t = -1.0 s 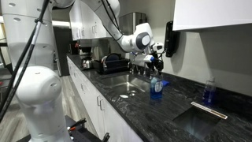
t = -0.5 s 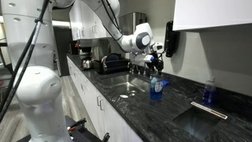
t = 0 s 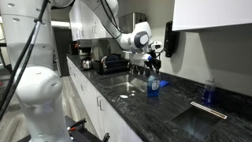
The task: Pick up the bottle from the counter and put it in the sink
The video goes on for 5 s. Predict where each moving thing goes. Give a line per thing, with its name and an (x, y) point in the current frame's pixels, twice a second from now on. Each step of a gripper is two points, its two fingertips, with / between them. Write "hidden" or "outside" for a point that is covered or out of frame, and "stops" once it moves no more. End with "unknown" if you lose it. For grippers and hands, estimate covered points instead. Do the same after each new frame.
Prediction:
blue dish soap bottle with white label: (154, 84) (156, 86) (154, 84) (144, 77) (139, 78) (138, 81) (138, 85) (140, 90) (140, 91) (138, 91) (137, 91)
gripper: (158, 73)/(153, 72) (160, 73)/(156, 71) (159, 72)/(155, 71) (149, 67)/(144, 65) (143, 68)/(138, 67) (141, 71)/(137, 69) (141, 75)/(137, 74) (145, 82)/(140, 81) (144, 84)/(139, 83) (143, 83)/(138, 83) (141, 83)/(136, 83)

